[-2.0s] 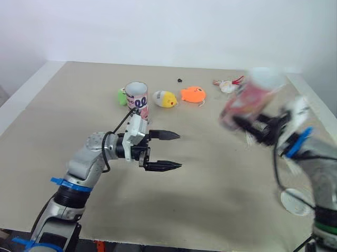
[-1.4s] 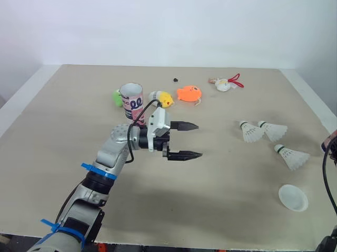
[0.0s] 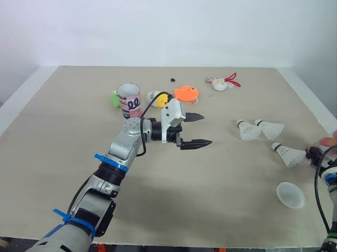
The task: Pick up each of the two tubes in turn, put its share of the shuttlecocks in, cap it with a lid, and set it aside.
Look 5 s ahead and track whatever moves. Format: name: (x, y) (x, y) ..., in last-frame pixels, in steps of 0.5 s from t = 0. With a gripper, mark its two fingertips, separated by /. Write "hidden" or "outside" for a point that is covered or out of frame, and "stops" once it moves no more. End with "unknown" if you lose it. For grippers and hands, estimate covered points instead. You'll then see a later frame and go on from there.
pink tube with blue lettering: (130, 105) (130, 105) (130, 105) (130, 105) (130, 105) (130, 105) (129, 104) (128, 103) (131, 103) (139, 109) (156, 136)
left gripper: (205, 118)/(212, 142) (198, 119)/(206, 143) (179, 131)/(188, 152) (143, 130)/(159, 142) (110, 131)/(130, 135) (116, 121)/(135, 126) (120, 115)/(139, 118) (120, 112)/(140, 115) (123, 110)/(141, 116) (132, 114)/(145, 124) (150, 137)/(152, 156)
right gripper: (306, 153)/(324, 145) (309, 155)/(329, 151) (270, 153)/(290, 150) (199, 145)/(211, 129) (186, 146)/(196, 130) (191, 145)/(204, 130) (190, 144)/(204, 128) (190, 143)/(204, 127) (194, 145)/(209, 129) (205, 152)/(220, 136) (231, 171)/(248, 156)

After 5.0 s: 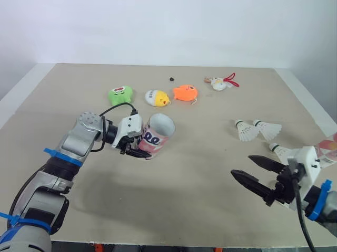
pink tube with blue lettering: (156, 136) (156, 144) (156, 145) (156, 145) (155, 147) (154, 148) (154, 149) (153, 149) (153, 150) (154, 151) (156, 151)
white shuttlecock: (247, 131) (244, 130) (244, 130) (244, 130) (238, 128) (229, 126) (207, 132) (184, 138) (162, 143) hidden hidden
left gripper: (150, 137)/(152, 156) (149, 144)/(150, 163) (149, 145)/(149, 165) (148, 146)/(149, 165) (148, 147)/(148, 167) (147, 149)/(147, 168) (147, 149)/(147, 169) (147, 150)/(147, 169) (146, 151)/(146, 170) stops
right gripper: (231, 171)/(248, 156) (244, 177)/(263, 163) (242, 156)/(265, 148) (229, 146)/(254, 140) (224, 137)/(243, 133) (220, 128)/(232, 125) (202, 137)/(209, 126) (183, 146)/(186, 127) (165, 156)/(163, 129) (216, 141)/(225, 122) (276, 160)/(297, 151)

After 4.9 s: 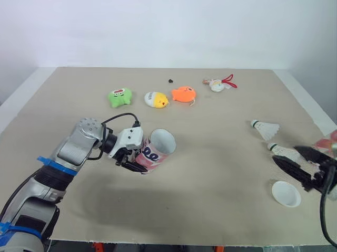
white shuttlecock: (285, 154) (286, 154) (287, 154) (285, 153) (249, 142) (185, 139) (166, 142) (162, 145) stops
right gripper: (272, 156)/(294, 147) (279, 164)/(300, 160) (270, 160)/(290, 158) (274, 155)/(284, 155) (242, 149)/(247, 148) (184, 149)/(190, 140) (177, 146)/(180, 130) (212, 139)/(217, 123) (260, 136)/(278, 131) (256, 137)/(274, 132) (244, 125)/(258, 121)

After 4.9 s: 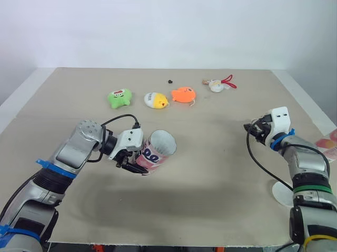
pink patterned tube with white cap: (327, 150) (327, 150) (327, 150) (327, 150) hidden (327, 150) (327, 150) (327, 150) (327, 150) (332, 156) hidden
pink tube with blue lettering: (156, 151) (156, 151) (156, 151) (156, 151) (156, 151) (156, 151) (156, 151) (156, 151) (156, 151) (175, 156) (185, 162)
white shuttlecock: (264, 128) (252, 120) (194, 125) (169, 135) (164, 142) (162, 145) hidden hidden (160, 145) (177, 148) (187, 152)
round white plastic lid: (287, 194) (287, 194) (287, 194) (287, 194) (287, 194) (287, 194) (287, 194) (287, 194) (287, 194) (298, 203) (296, 200)
left gripper: (149, 152)/(148, 172) (148, 152)/(148, 172) (148, 152)/(148, 172) (150, 152)/(149, 172) (150, 152)/(149, 172) (150, 152)/(150, 172) (150, 152)/(150, 172) (150, 152)/(150, 172) (150, 152)/(150, 172) (174, 156)/(175, 178) (184, 161)/(187, 184)
right gripper: (244, 125)/(259, 121) (245, 123)/(251, 122) (200, 135)/(205, 130) (176, 144)/(182, 137) (177, 144)/(179, 119) (168, 141)/(169, 126) (157, 143)/(157, 139) (154, 144)/(153, 141) (163, 135)/(162, 131) (209, 123)/(209, 119) (263, 167)/(269, 153)

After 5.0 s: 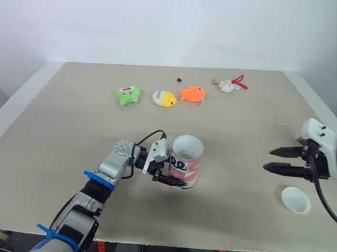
pink tube with blue lettering: (185, 162) (184, 167) (184, 169) (184, 168) (183, 167) (181, 165) (182, 167) (183, 168) (183, 169) stops
white shuttlecock: (187, 152) (186, 158) (185, 161) (185, 161) (185, 160) (182, 155) (183, 160) hidden hidden hidden hidden
round white plastic lid: (296, 200) (295, 199) (294, 198) (275, 187) (243, 168) (209, 158) (194, 153) (186, 157) (187, 158) stops
left gripper: (184, 161)/(187, 184) (183, 166)/(184, 189) (182, 167)/(183, 191) (182, 167)/(183, 190) (182, 166)/(183, 189) (182, 164)/(183, 187) (180, 166)/(181, 190) (180, 166)/(181, 190) (181, 168)/(182, 191) stops
right gripper: (263, 167)/(269, 153) (287, 189)/(297, 175) (296, 197)/(304, 189) (275, 182)/(279, 177) (239, 156)/(241, 152) (201, 145)/(201, 141) (184, 143)/(183, 139) (177, 147)/(176, 143) (178, 148)/(177, 144) (179, 150)/(177, 145) (180, 151)/(176, 145)

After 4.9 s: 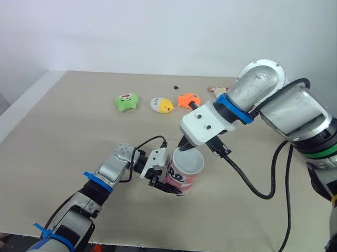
pink tube with blue lettering: (184, 171) (184, 172) (185, 173) (185, 172) (183, 170) (182, 168) (181, 166) (180, 164) (177, 161) (173, 159) (168, 157)
round white plastic lid: (188, 160) (187, 161) (188, 161) (188, 160) (186, 158) (185, 156) (184, 154) (183, 152) (179, 150) (174, 147) (168, 144)
left gripper: (182, 170)/(182, 193) (182, 171)/(183, 194) (183, 172)/(184, 195) (183, 171)/(184, 194) (181, 169)/(183, 192) (174, 166)/(175, 190) (164, 162)/(163, 186) (153, 159)/(151, 183) (149, 153)/(147, 178) (149, 146)/(148, 173) (148, 140)/(149, 169)
right gripper: (180, 151)/(178, 146) (181, 154)/(170, 139) (185, 159)/(170, 135) (187, 162)/(180, 149) (184, 161)/(182, 157) (187, 168)/(187, 161) (194, 182)/(196, 167) (201, 195)/(205, 173) (195, 196)/(200, 171) (178, 188)/(186, 165) (162, 180)/(171, 158)

